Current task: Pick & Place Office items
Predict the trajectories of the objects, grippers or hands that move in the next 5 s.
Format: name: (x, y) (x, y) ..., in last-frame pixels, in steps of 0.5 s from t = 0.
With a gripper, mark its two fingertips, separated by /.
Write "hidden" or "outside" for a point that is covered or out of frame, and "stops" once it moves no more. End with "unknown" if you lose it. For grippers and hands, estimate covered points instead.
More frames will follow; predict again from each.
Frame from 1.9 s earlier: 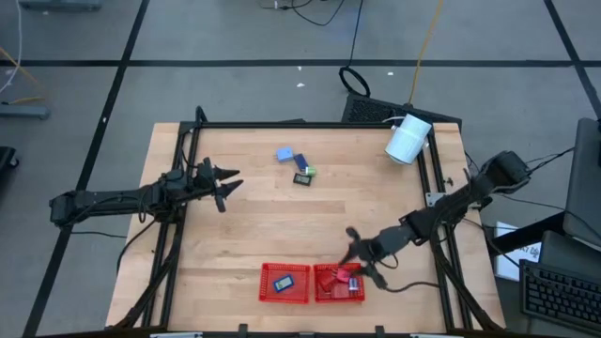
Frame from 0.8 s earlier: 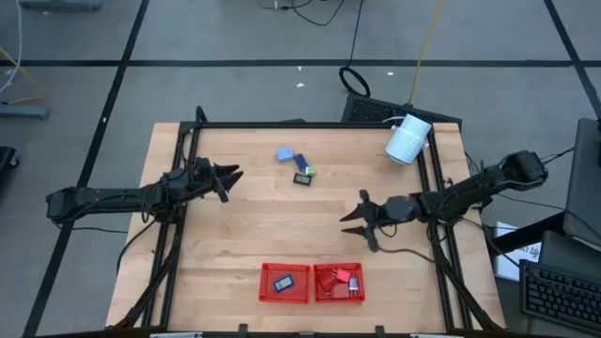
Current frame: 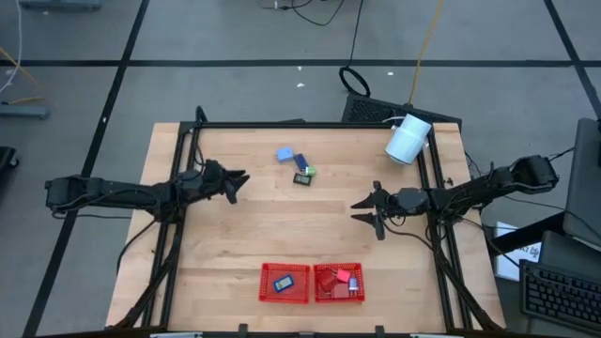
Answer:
robot's left gripper: (247, 172)/(250, 176) (250, 167)/(255, 171) (271, 157)/(283, 170) (278, 144)/(289, 158) (276, 147)/(286, 162) (277, 144)/(284, 161) (278, 152)/(284, 165) (279, 151)/(286, 161) (280, 154)/(288, 163) (281, 149)/(293, 161) (282, 149)/(294, 159)

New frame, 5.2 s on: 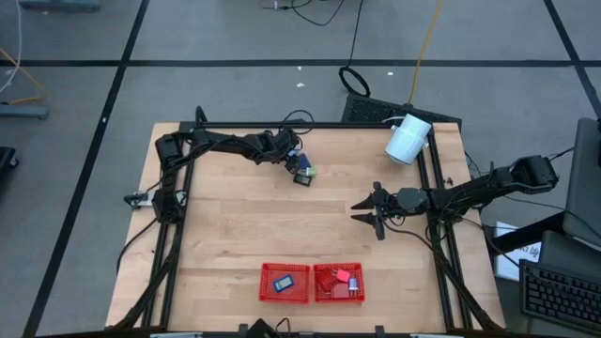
light blue charger: (294, 149) (294, 149) (288, 146) (272, 165) (274, 182) (276, 199) (285, 214) (312, 220) (318, 220) stops
robot's left gripper: (282, 149)/(293, 159) (285, 152)/(293, 160) (281, 146)/(288, 155) (269, 163)/(276, 173) (265, 186)/(268, 197) (267, 197)/(267, 210) (286, 209)/(288, 223) (311, 211)/(311, 225) (318, 211)/(317, 223) stops
robot's right gripper: (351, 215)/(351, 208) (351, 215)/(351, 208) (351, 216)/(351, 208) (351, 216)/(351, 208) (350, 215)/(350, 207) (351, 221)/(350, 213) (349, 224)/(348, 216) (344, 224)/(343, 214) (329, 229)/(329, 214) (321, 225)/(323, 210) (321, 227)/(322, 212)

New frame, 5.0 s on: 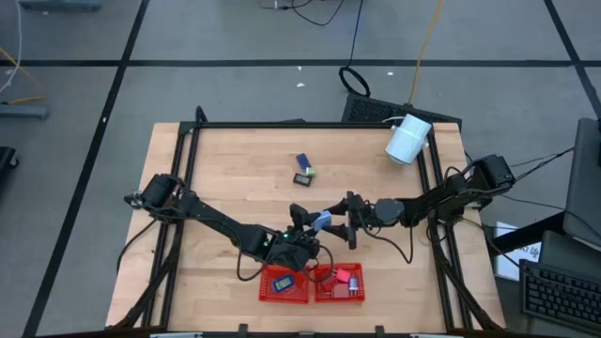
light blue charger: (321, 221) (322, 224) (323, 226) (323, 228) (323, 230) (328, 229) (345, 230) (350, 246) (344, 272) (344, 282) (345, 288)
robot's left gripper: (321, 213)/(321, 225) (323, 216)/(323, 228) (322, 217)/(322, 229) (322, 217)/(322, 229) (321, 218)/(323, 233) (318, 214)/(321, 229) (316, 218)/(316, 236) (290, 204)/(289, 226) (265, 194)/(264, 214) stops
robot's right gripper: (321, 227)/(322, 212) (323, 233)/(321, 219) (323, 233)/(322, 223) (323, 233)/(322, 227) (324, 235)/(322, 229) (328, 234)/(326, 227) (347, 232)/(344, 225) (352, 248)/(348, 240) (345, 282)/(342, 273) (346, 293)/(343, 285) (346, 294)/(342, 284)

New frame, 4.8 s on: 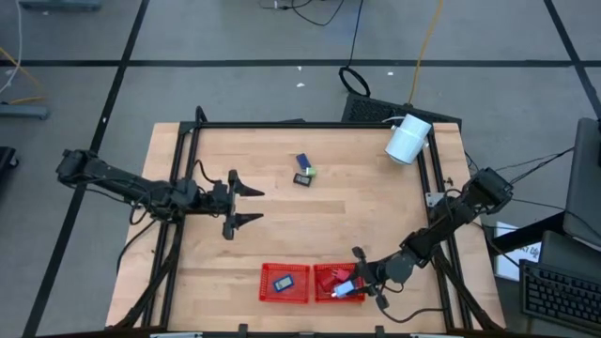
robot's right gripper: (346, 293)/(343, 285) (345, 295)/(341, 285) (348, 302)/(343, 292) (347, 300)/(343, 292) (341, 287)/(338, 280) (337, 278)/(335, 272) (330, 258)/(329, 252) (328, 209)/(330, 201) (325, 184)/(330, 171) (312, 176)/(316, 162) (311, 181)/(313, 167)

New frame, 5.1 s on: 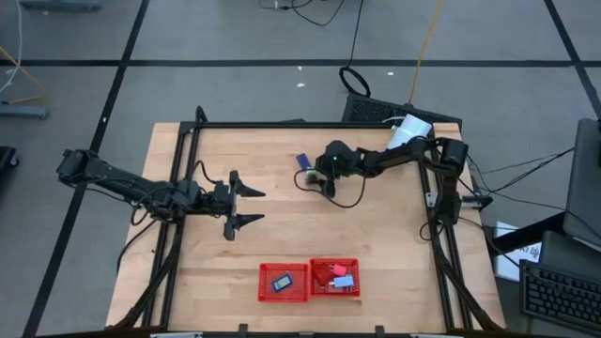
small green charger: (311, 171) (308, 175) (307, 176) (307, 176) (306, 175) (305, 175) (304, 175) (300, 179) stops
black battery: (313, 179) (307, 182) (297, 189) stops
robot's left gripper: (266, 195)/(265, 215) (265, 195)/(265, 214) (265, 195)/(265, 214) (265, 195)/(265, 214) (265, 195)/(265, 214) (265, 195)/(265, 214) (265, 195)/(265, 214) (265, 195)/(265, 214) (265, 195)/(265, 214) (279, 183)/(285, 200) (293, 171)/(299, 185)
robot's right gripper: (312, 181)/(314, 168) (311, 180)/(312, 172) (308, 179)/(310, 170) (309, 179)/(311, 169) (307, 180)/(308, 172) (308, 178)/(308, 175) (304, 180)/(304, 168) (301, 185)/(301, 175) (303, 185)/(304, 176) (316, 198)/(315, 188) (342, 208)/(338, 196)

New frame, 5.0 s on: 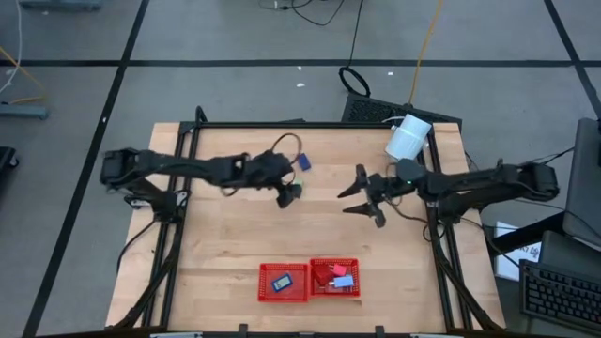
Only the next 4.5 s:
small green charger: (299, 183) (298, 183) (297, 182) (297, 181) (298, 181) (300, 182) (309, 189) (310, 193) stops
robot's left gripper: (293, 171)/(299, 185) (299, 169)/(303, 186) (294, 169)/(298, 182) (295, 172)/(298, 182) (295, 177)/(296, 183) (299, 173)/(301, 180) (310, 184)/(311, 192) (310, 189)/(310, 197) (310, 193)/(310, 201) (310, 195)/(310, 203)
robot's right gripper: (342, 208)/(338, 196) (348, 209)/(344, 197) (348, 210)/(344, 197) (348, 210)/(344, 198) (348, 210)/(344, 198) (348, 210)/(344, 198) (348, 211)/(344, 199) (341, 209)/(339, 197) (326, 206)/(327, 193) (322, 204)/(324, 186)

